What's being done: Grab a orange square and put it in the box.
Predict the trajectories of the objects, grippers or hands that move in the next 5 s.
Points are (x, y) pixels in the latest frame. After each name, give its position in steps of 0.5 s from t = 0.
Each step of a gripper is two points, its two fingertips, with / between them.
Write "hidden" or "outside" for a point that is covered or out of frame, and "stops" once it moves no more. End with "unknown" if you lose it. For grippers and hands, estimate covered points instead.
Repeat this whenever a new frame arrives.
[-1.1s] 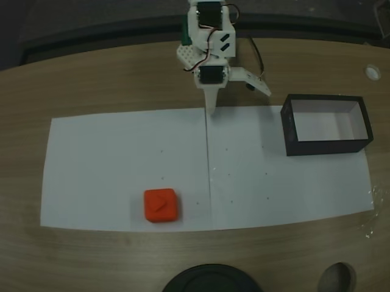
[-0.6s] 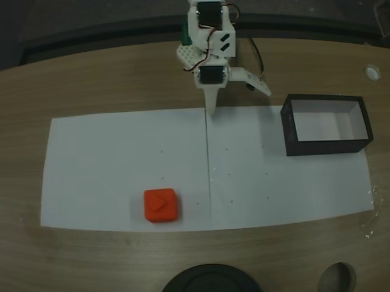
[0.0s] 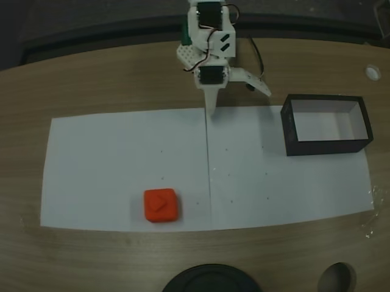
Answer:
orange block: (161, 205) (161, 205) (161, 205) (161, 205) (161, 205) (161, 205) (161, 205) (161, 205) (174, 195) (240, 153) (305, 111)
gripper: (211, 116)/(211, 116) (208, 114)/(210, 115) (195, 160)/(193, 190) (166, 195)/(157, 228) (168, 196)/(159, 228) (168, 193)/(160, 225) (169, 189)/(161, 221) (169, 194)/(162, 225) (169, 197)/(165, 216) (274, 157)/(287, 176) (323, 91)/(342, 99)

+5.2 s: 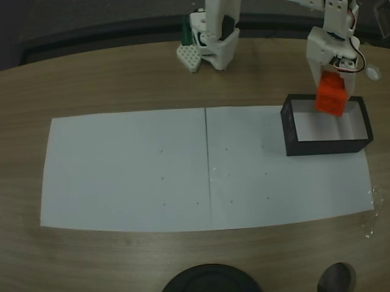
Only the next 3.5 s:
orange block: (331, 94) (336, 94) (339, 95) (338, 98) (330, 109) (323, 121) stops
gripper: (329, 91)/(348, 98) (334, 85)/(352, 90) (334, 92)/(357, 100) (334, 91)/(362, 102) (324, 100)/(337, 107) (242, 46)/(242, 46) (199, 28)/(199, 28) (192, 99)/(192, 99)

